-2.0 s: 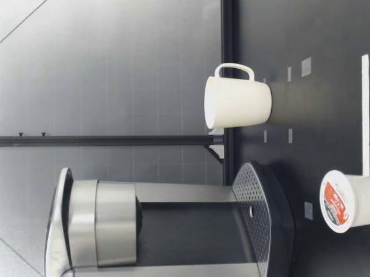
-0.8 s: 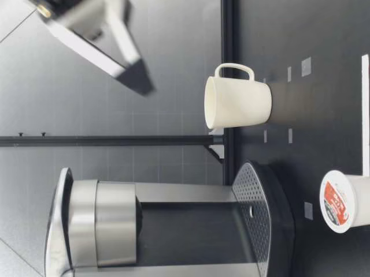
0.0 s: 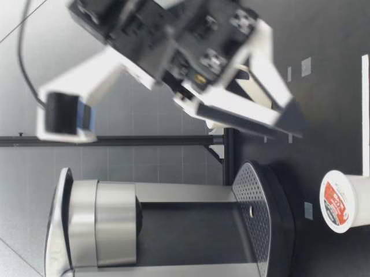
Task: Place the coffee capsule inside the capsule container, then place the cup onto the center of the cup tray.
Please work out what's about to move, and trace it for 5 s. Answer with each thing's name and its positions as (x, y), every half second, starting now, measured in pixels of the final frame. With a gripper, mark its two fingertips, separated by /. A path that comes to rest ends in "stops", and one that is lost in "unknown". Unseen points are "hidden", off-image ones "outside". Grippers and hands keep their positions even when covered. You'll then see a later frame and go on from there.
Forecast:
white coffee capsule with red label: (349, 201) (349, 201) (349, 201) (349, 202) (350, 203) (324, 199) (214, 172) (169, 120) (161, 88) (164, 77) (165, 76)
right gripper: (304, 133)/(279, 137) (342, 163)/(303, 160) (367, 182)/(321, 177) (367, 195)/(333, 188) (368, 208)/(344, 199) (336, 208)/(319, 198) (200, 173)/(197, 166) (153, 112)/(149, 109) (146, 79)/(141, 77) (150, 68)/(143, 67) (151, 67)/(145, 66)
left gripper: outside outside outside outside outside outside (50, 262)/(46, 260) (60, 234)/(58, 231) (67, 204)/(63, 203) (76, 190)/(70, 189) (97, 194)/(90, 194)

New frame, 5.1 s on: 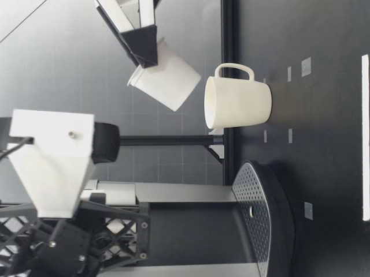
white coffee capsule with red label: (165, 76) (165, 76) (165, 76) (162, 75) (154, 76) (112, 87) (37, 98) (7, 106) (13, 141) (31, 172) (47, 182)
silver coffee machine lid with handle: (72, 224) (71, 224) (64, 224) (50, 226) (39, 228) (31, 230) (27, 231) stops
silver capsule holder: (115, 224) (115, 224) (115, 224) (115, 224) (111, 222) (106, 217) (103, 214) stops
right gripper: (151, 67)/(145, 66) (151, 67)/(145, 66) (151, 67)/(144, 66) (148, 66)/(142, 65) (139, 67)/(134, 64) (95, 79)/(96, 75) (23, 92)/(26, 87) (0, 100)/(0, 95) (5, 140)/(6, 131) (19, 177)/(21, 167) (37, 187)/(38, 177)
left gripper: (102, 195)/(94, 195) (99, 198)/(91, 198) (78, 206)/(70, 206) (32, 222)/(25, 222) (15, 243)/(8, 243) (12, 259)/(6, 259) (9, 269)/(3, 269) (5, 271)/(0, 271) outside outside outside

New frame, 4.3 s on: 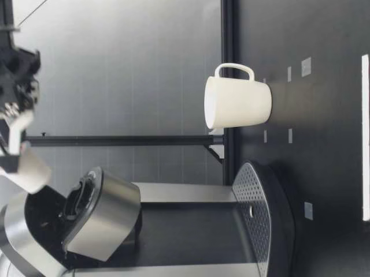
white coffee capsule with red label: (25, 168) (40, 178) (56, 187) (67, 194) (70, 196) (74, 198) (76, 199) (76, 199) (76, 199) hidden hidden
silver coffee machine lid with handle: (27, 231) (27, 231) (27, 231) (27, 231) (27, 231) (27, 231) (27, 231) (27, 231) (27, 231) (37, 229) (47, 227)
silver capsule holder: (103, 214) (103, 214) (103, 214) (103, 214) (103, 214) (103, 214) (103, 214) (103, 214) (103, 214) (108, 218) (113, 222)
right gripper: (12, 173)/(14, 162) (30, 183)/(31, 173) (48, 194)/(48, 184) (60, 203)/(59, 193) (61, 207)/(60, 196) (58, 209)/(58, 194) (13, 182)/(16, 170) (0, 107)/(0, 97) (0, 78)/(0, 72) (0, 72)/(0, 66) (0, 66)/(0, 60)

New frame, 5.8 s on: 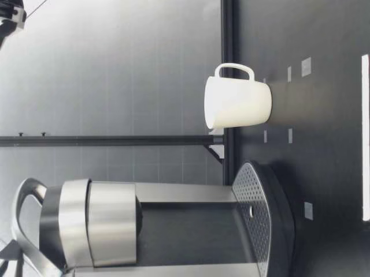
white mug: (237, 100) (237, 100) (237, 100) (237, 100) (237, 100) (237, 100) (237, 100) (237, 100) (237, 100) (222, 107) (210, 140)
silver coffee machine lid with handle: (57, 226) (72, 224) stops
right gripper: (0, 61)/(0, 56) (0, 60)/(0, 55) (20, 89)/(28, 83) (114, 62)/(105, 65) (158, 64)/(151, 71) (197, 67)/(188, 73) (219, 69)/(209, 74) (233, 72)/(222, 75) (235, 73)/(228, 76) (218, 81)/(215, 82) (206, 112)/(203, 113)
left gripper: (18, 242)/(14, 241) (44, 214)/(39, 212) (10, 227)/(5, 226) (21, 253)/(17, 250) outside outside outside (4, 275)/(1, 273) stops

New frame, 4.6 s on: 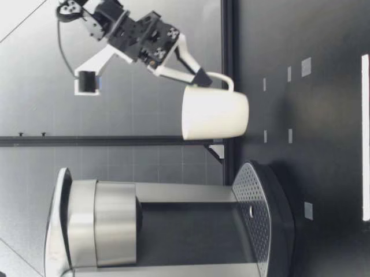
white mug: (214, 111) (209, 148) (214, 172) (219, 188) (220, 195) (221, 200) stops
right gripper: (210, 84)/(208, 85) (205, 119)/(202, 119) (211, 145)/(212, 146) (215, 162)/(218, 163) (215, 169)/(218, 169) (216, 173)/(219, 173) (217, 167)/(222, 166) (205, 145)/(208, 145) (180, 116)/(181, 115) (160, 91)/(157, 90) (162, 93)/(160, 91)
left gripper: (5, 275)/(2, 273) (5, 276)/(1, 274) outside outside outside outside outside (10, 252)/(6, 249) (20, 240)/(15, 237) (34, 225)/(31, 221) (43, 224)/(40, 221)

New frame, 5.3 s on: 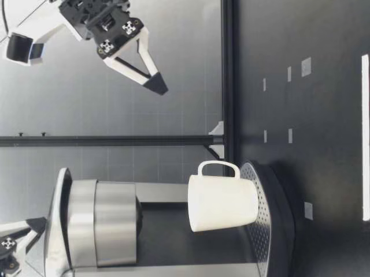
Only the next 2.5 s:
left gripper: (47, 222)/(45, 218) (44, 221)/(41, 217) (30, 216)/(27, 212) (40, 209)/(36, 205) (49, 208)/(45, 204) (49, 206)/(46, 202)

